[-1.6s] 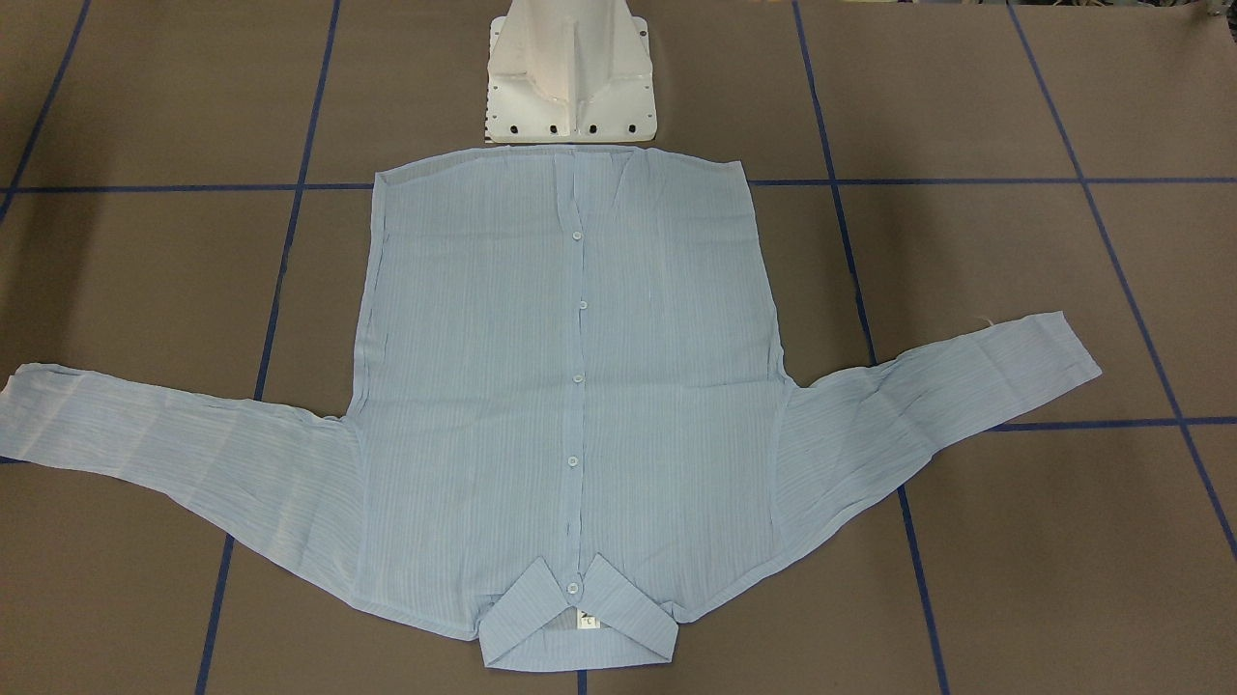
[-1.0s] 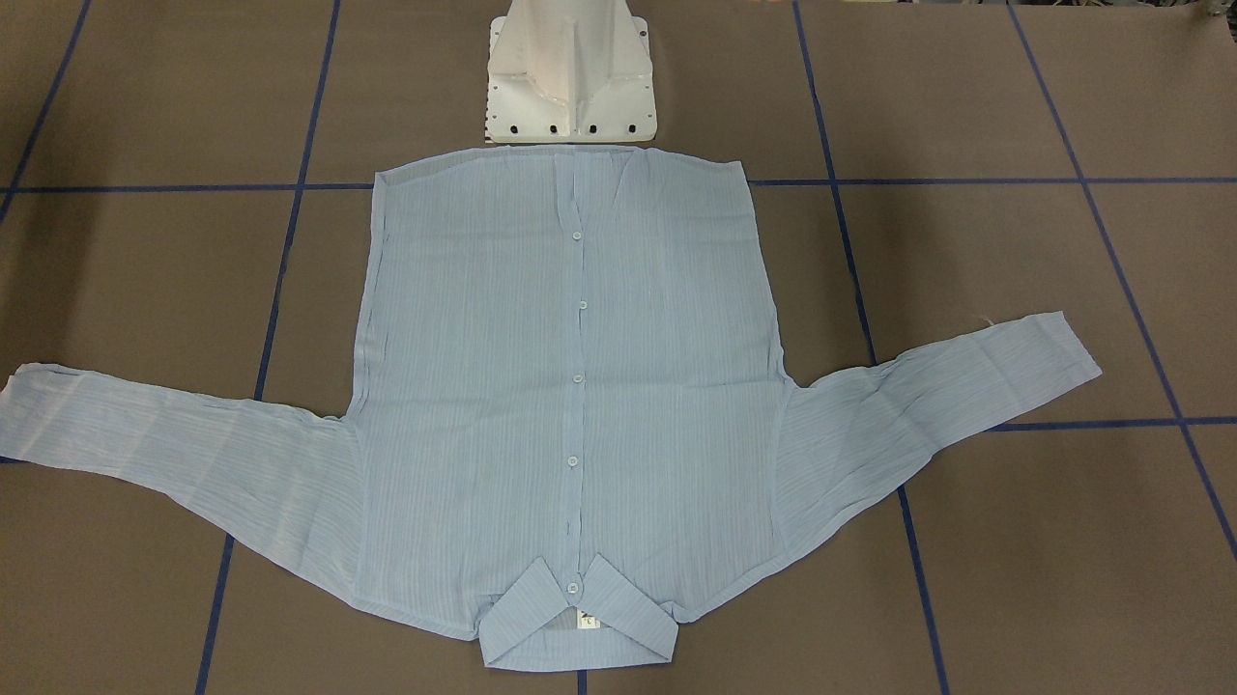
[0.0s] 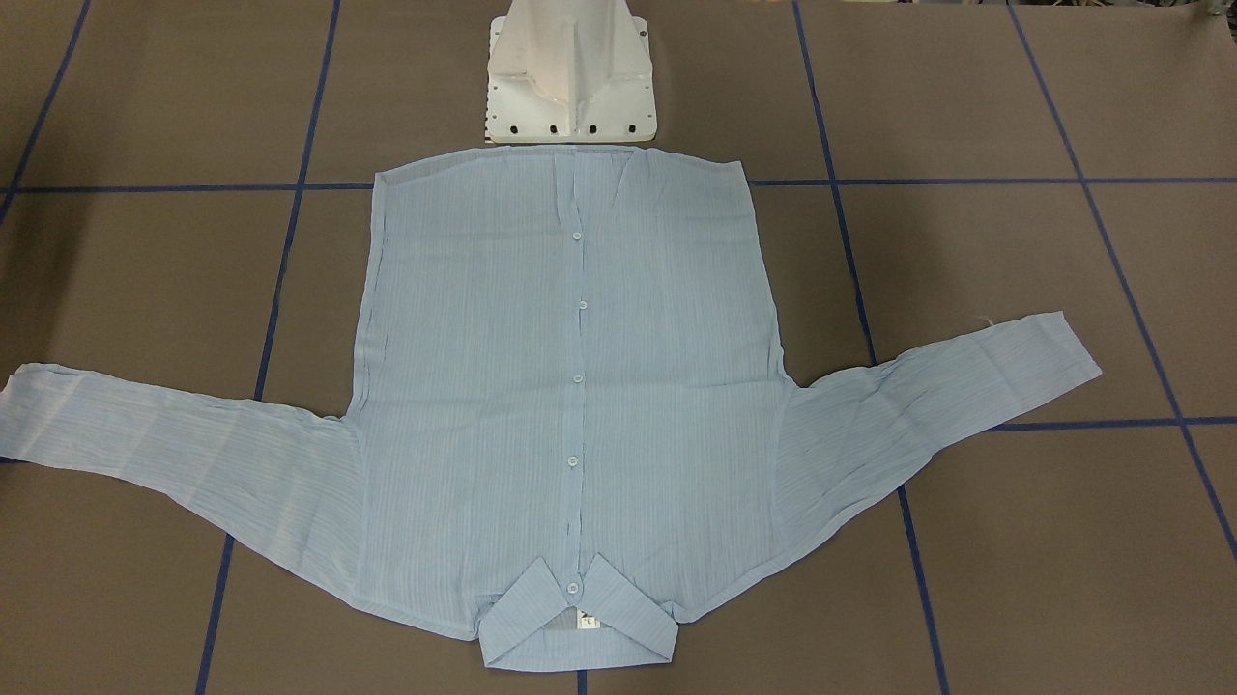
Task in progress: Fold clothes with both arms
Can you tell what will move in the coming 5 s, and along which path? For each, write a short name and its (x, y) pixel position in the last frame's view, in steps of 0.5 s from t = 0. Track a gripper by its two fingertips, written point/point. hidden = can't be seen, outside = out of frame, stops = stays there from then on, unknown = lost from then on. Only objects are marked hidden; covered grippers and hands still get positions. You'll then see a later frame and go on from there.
robot's right gripper: outside outside outside (20, 367)/outside (33, 371)/outside (45, 380)/outside (45, 381)/outside (38, 388)/(10, 394) (30, 392)/(18, 395) (22, 393)/(21, 393) (93, 400)/(92, 401)

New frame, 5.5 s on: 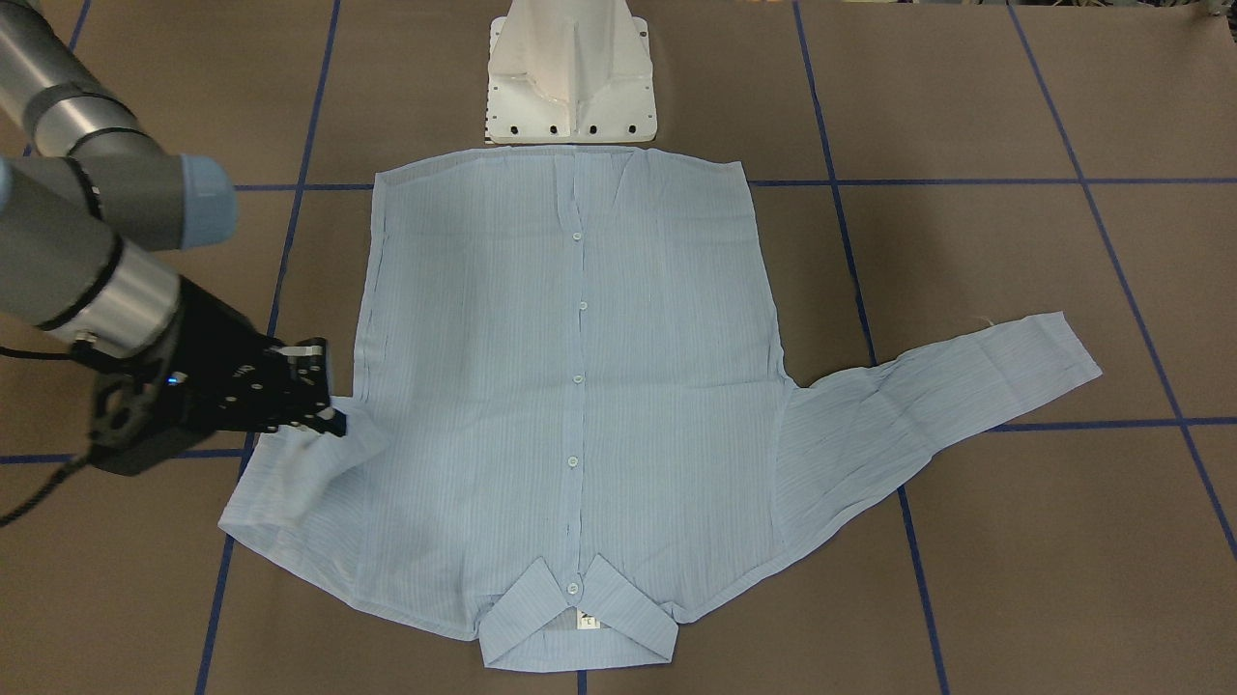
robot's left gripper: outside outside outside outside outside outside outside outside outside outside/(1232, 303) (1170, 309)/(1121, 323)
robot's right gripper: (344, 429)/(344, 430) (590, 471)/(589, 471) (643, 463)/(642, 463) (668, 446)/(648, 453) (717, 452)/(648, 477) (700, 455)/(623, 477) (649, 452)/(565, 467) (585, 430)/(496, 445) (387, 437)/(291, 457) (208, 429)/(105, 454) (180, 420)/(79, 445)

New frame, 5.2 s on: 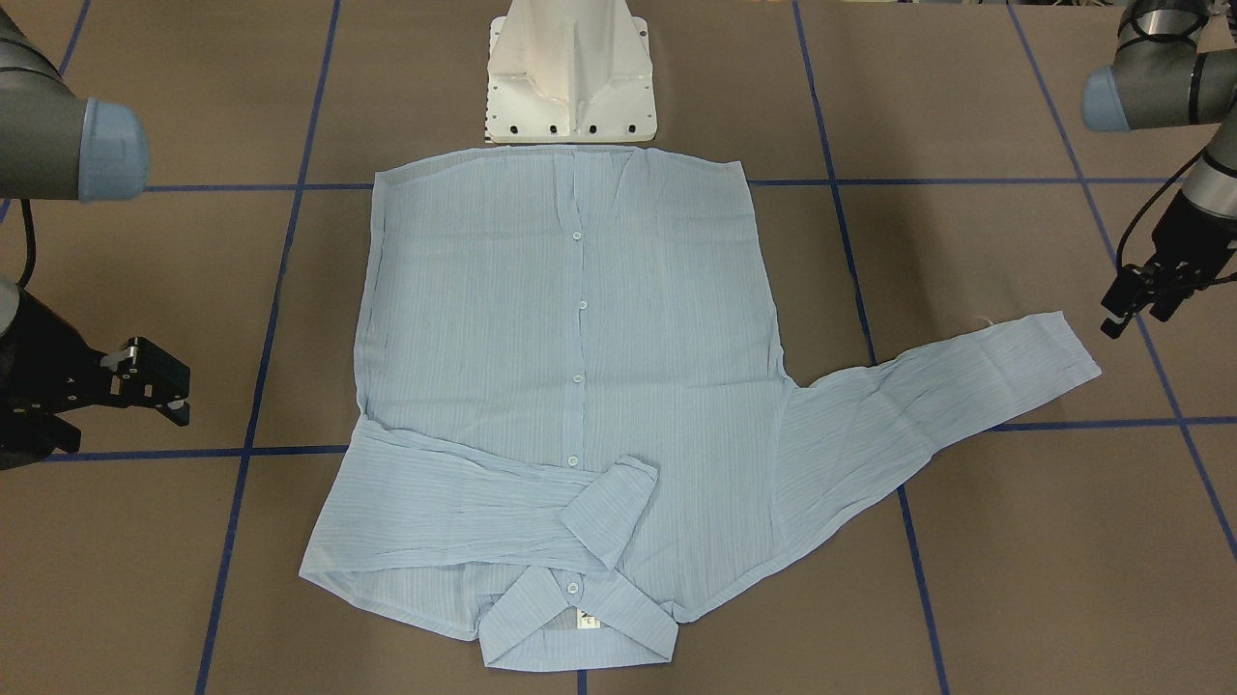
robot's left gripper: (1156, 319)/(1109, 334) (1124, 333)/(1081, 346) (1083, 337)/(1044, 349) (1092, 336)/(1052, 349) (1094, 330)/(1055, 343) (1082, 326)/(1043, 338) (1078, 323)/(1043, 334) (1079, 319)/(1046, 330) (1077, 320)/(1045, 329) (1072, 318)/(1041, 328) (1063, 322)/(1046, 327)

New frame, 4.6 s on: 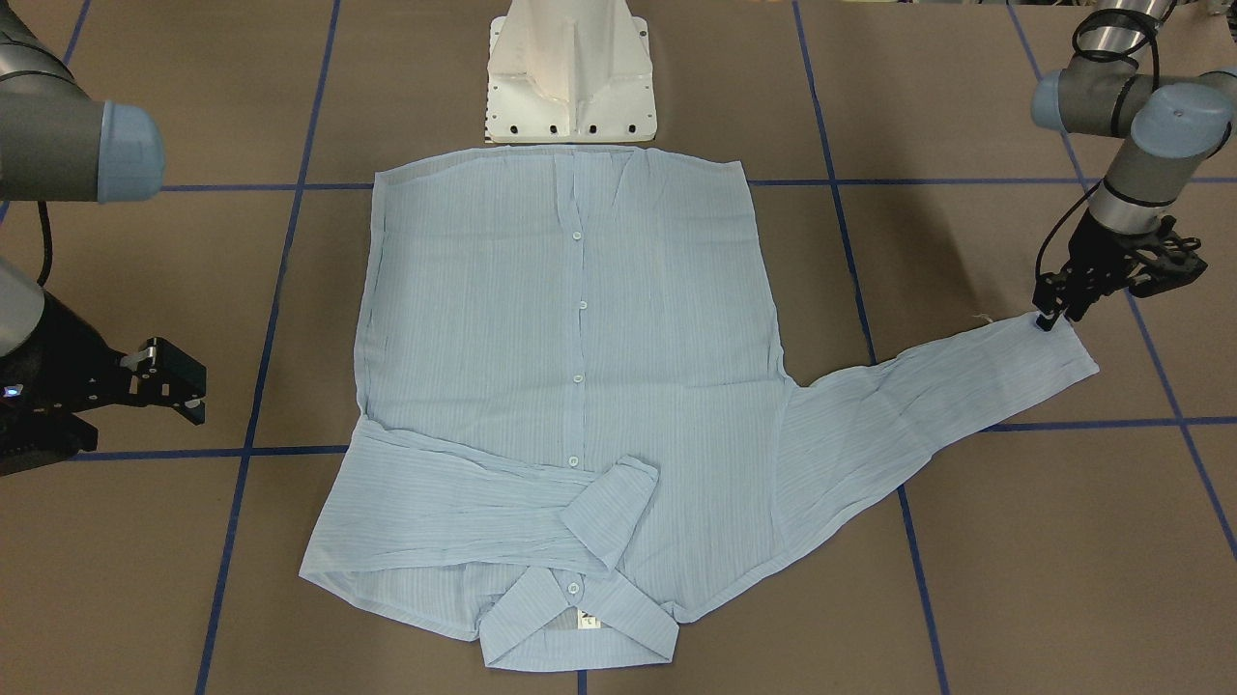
light blue button-up shirt: (611, 407) (613, 407) (615, 406) (612, 406) (597, 406) (581, 407) stops
robot's left gripper: (1070, 319)/(1041, 328) (1058, 323)/(1049, 326) (1050, 314)/(1048, 315) (1065, 322)/(1062, 323) (981, 396)/(978, 397) (770, 422)/(768, 423) (630, 402)/(627, 402) (571, 377)/(568, 377) (552, 408)/(550, 408) (487, 359)/(455, 356) (550, 366)/(483, 356)
robot's right gripper: (198, 416)/(99, 441) (198, 416)/(99, 441) (197, 416)/(98, 441) (192, 414)/(93, 439) (173, 375)/(75, 399) (156, 350)/(58, 373) (152, 350)/(54, 372) (151, 353)/(53, 374) (150, 356)/(52, 376) (148, 351)/(51, 372) (142, 340)/(49, 361)

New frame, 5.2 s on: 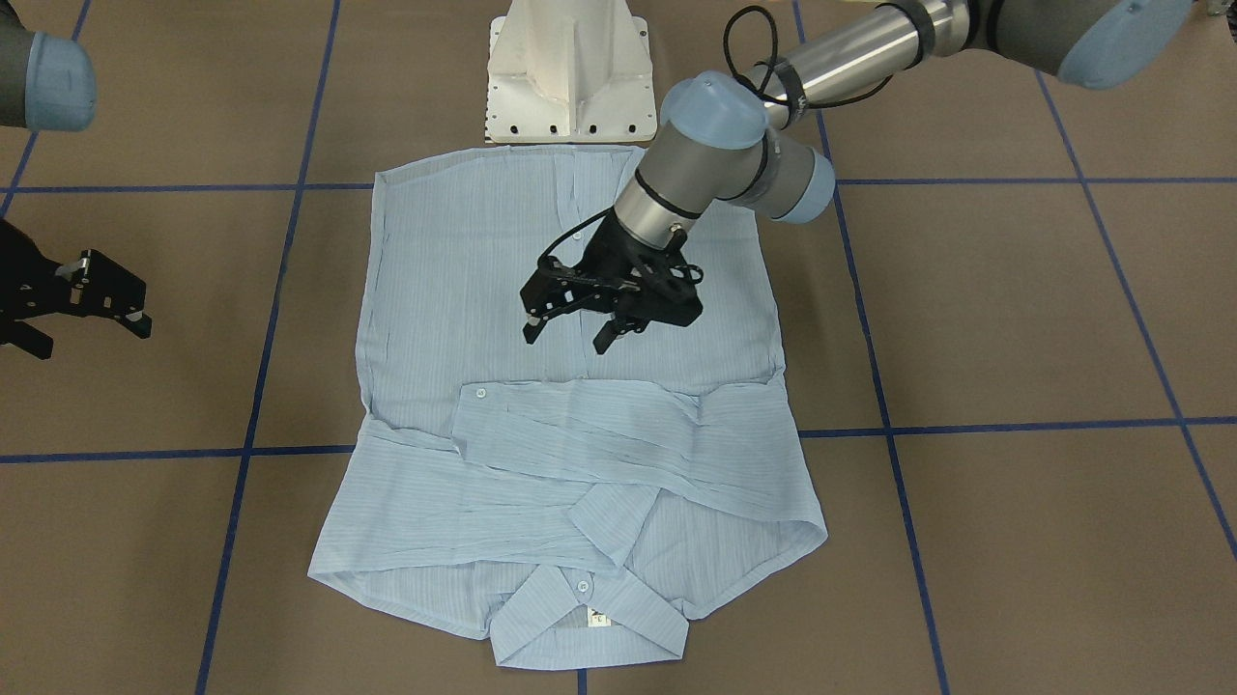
robot's left gripper: (590, 352)/(525, 341) (697, 286)/(630, 279) (780, 236)/(712, 233) (790, 230)/(723, 227) (787, 229)/(719, 226) (787, 230)/(720, 227) (788, 230)/(720, 228) (788, 231)/(721, 229) (789, 232)/(722, 230) (784, 221)/(721, 224) (763, 185)/(707, 194)
robot's right gripper: (145, 331)/(54, 351) (218, 277)/(133, 290) (333, 238)/(264, 246) (398, 201)/(337, 205) (405, 191)/(354, 194) (397, 194)/(362, 195) (391, 195)/(369, 195) (392, 195)/(372, 196) (385, 192)/(385, 192) (390, 185)/(390, 185) (393, 178)/(393, 178)

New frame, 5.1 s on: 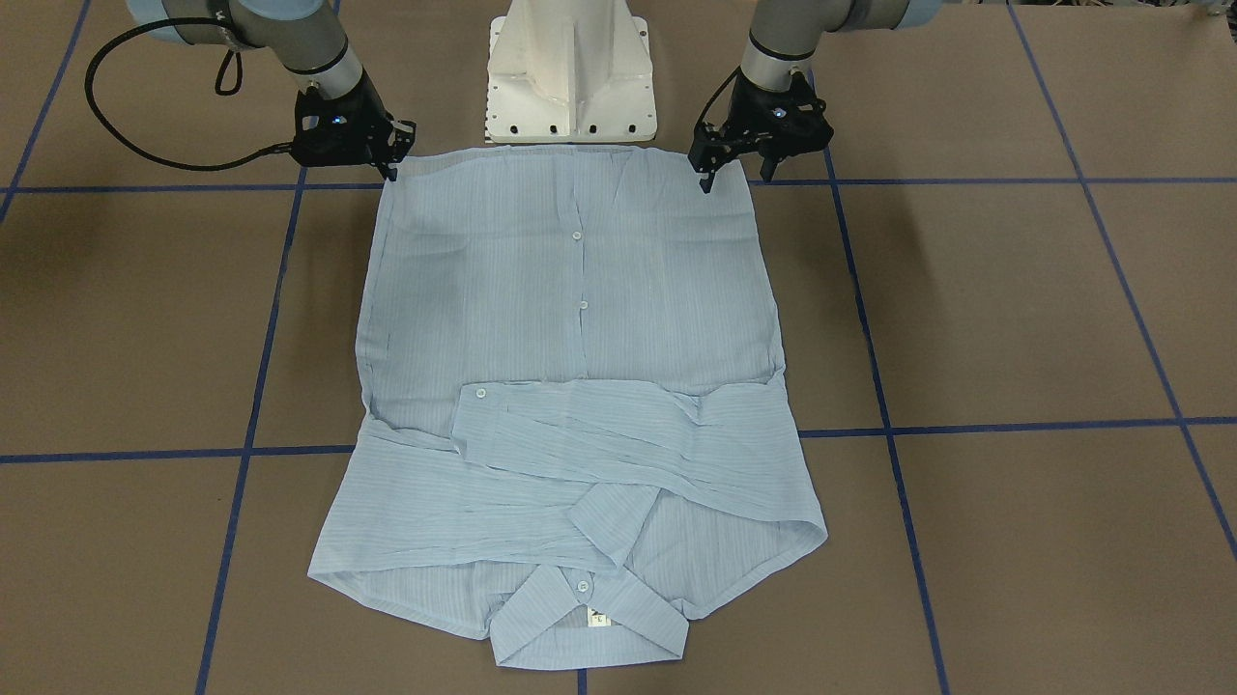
light blue button-up shirt: (572, 407) (572, 407) (572, 407) (572, 407) (572, 407) (572, 406) (572, 405) (572, 404) (570, 413) (570, 429) (570, 447)
robot's left gripper: (761, 182)/(706, 191) (753, 168)/(704, 176) (757, 177)/(713, 186) (756, 182)/(721, 189) (749, 184)/(728, 189) (739, 185)/(736, 186) (737, 183)/(737, 183) (754, 195)/(754, 195) (771, 199)/(771, 199) (763, 189)/(763, 189) (803, 219)/(803, 219)
robot's right gripper: (393, 177)/(393, 177) (396, 176)/(396, 176) (395, 177)/(395, 177) (395, 179)/(395, 179) (391, 179)/(391, 179) (388, 179)/(388, 179) (384, 181)/(384, 181) (380, 184)/(380, 184) (363, 184)/(363, 184) (346, 193)/(346, 193) (329, 223)/(329, 223)

